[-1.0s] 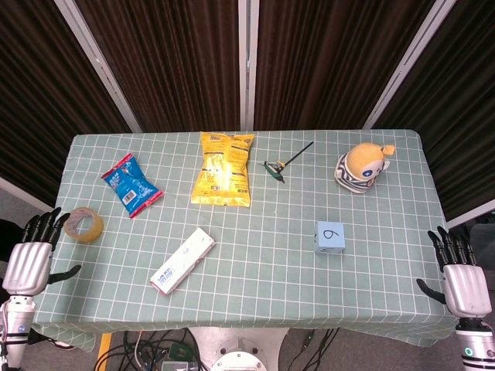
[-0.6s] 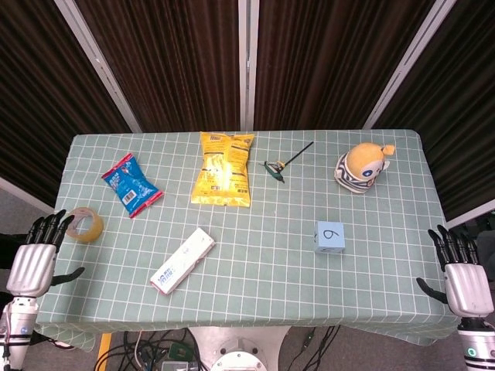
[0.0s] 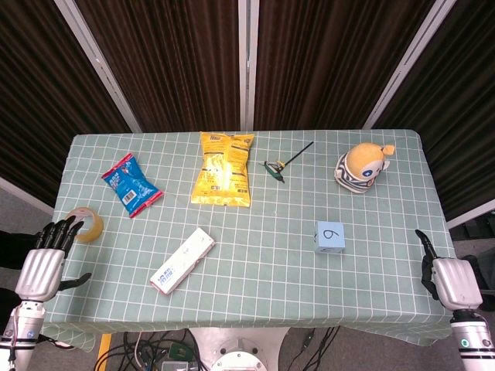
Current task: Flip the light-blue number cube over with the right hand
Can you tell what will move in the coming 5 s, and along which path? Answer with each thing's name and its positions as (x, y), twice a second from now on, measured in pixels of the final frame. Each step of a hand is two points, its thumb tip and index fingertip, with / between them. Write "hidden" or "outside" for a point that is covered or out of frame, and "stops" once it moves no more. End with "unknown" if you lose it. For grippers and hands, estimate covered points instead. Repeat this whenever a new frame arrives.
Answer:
light-blue number cube: (329, 237) (329, 237) (329, 237) (329, 237) (325, 237) (316, 238) (309, 239) (298, 231) (298, 231) (298, 231) (312, 230)
left robot hand: (90, 274)/(83, 223) (91, 276)/(84, 224) (88, 275)/(81, 224) (90, 275)/(83, 223) (85, 273)/(77, 221) (83, 272)/(75, 220) (83, 272)/(74, 220) (78, 272)/(68, 220) (77, 271)/(67, 219) (76, 274)/(66, 221) (80, 274)/(70, 222)
right robot hand: (426, 259)/(416, 230) (395, 260)/(380, 237) (372, 246)/(355, 226) (362, 242)/(345, 223) (352, 239)/(335, 220) (340, 237)/(320, 220) (327, 237)/(306, 221) (309, 236)/(288, 224) (305, 236)/(283, 223) (299, 239)/(279, 229) (315, 242)/(294, 232)

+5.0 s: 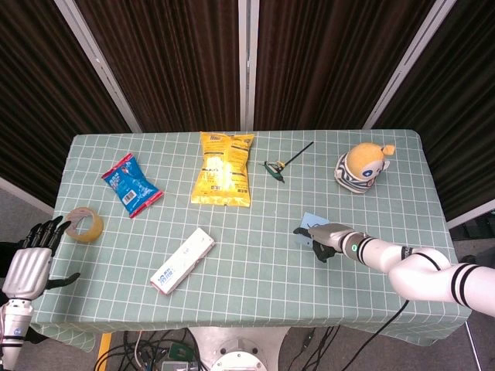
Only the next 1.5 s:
light-blue number cube: (312, 230) (326, 234) (331, 235) (331, 235)
right robot hand: (315, 242)/(294, 232) (329, 248)/(308, 239) (339, 249)/(318, 241) (347, 243)/(325, 229)

